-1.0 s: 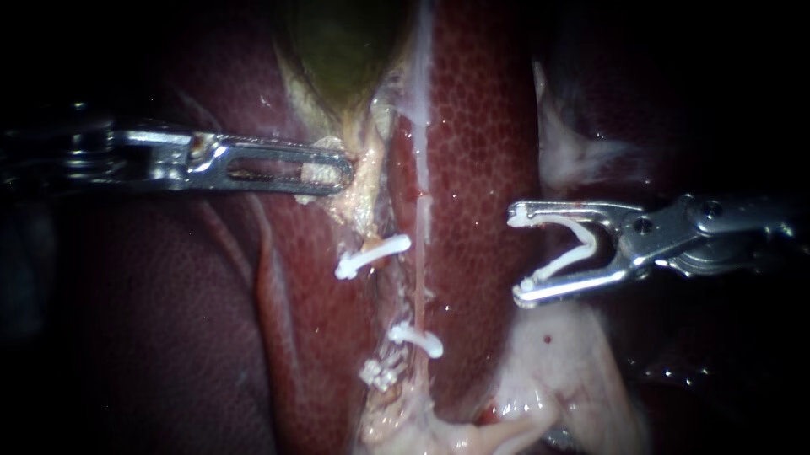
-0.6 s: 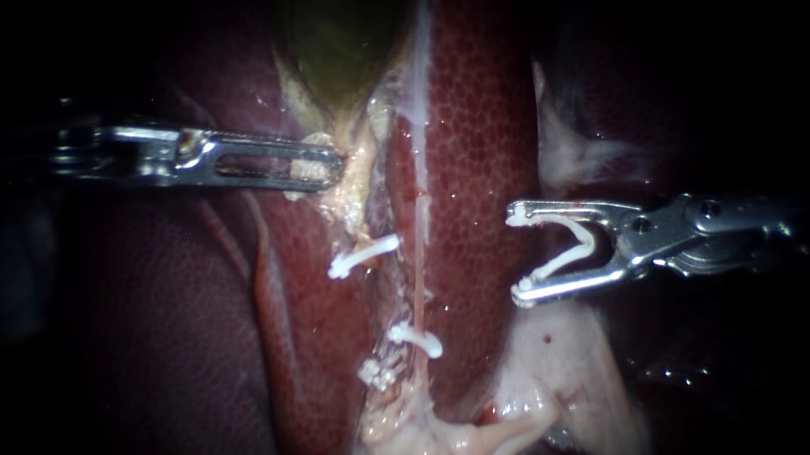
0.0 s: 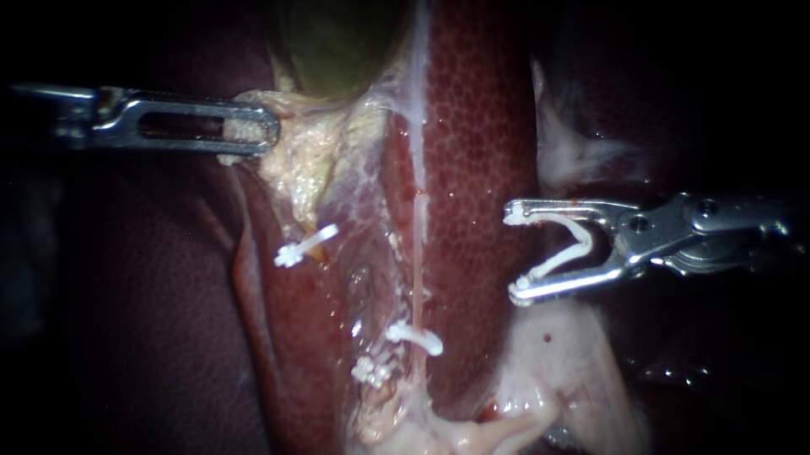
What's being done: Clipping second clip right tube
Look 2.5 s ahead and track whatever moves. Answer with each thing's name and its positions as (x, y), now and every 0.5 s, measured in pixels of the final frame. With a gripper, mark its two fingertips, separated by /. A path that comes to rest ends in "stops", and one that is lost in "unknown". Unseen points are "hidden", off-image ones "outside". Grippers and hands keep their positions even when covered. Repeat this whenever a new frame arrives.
white V-shaped surgical clip: (552, 246) (542, 255) (475, 302) (453, 309) (432, 316) (410, 322)
right gripper: (508, 210)/(513, 297) (497, 219)/(504, 306) (437, 273)/(443, 345) (416, 288)/(420, 343) (395, 302)/(397, 340) (375, 317)/(373, 337)

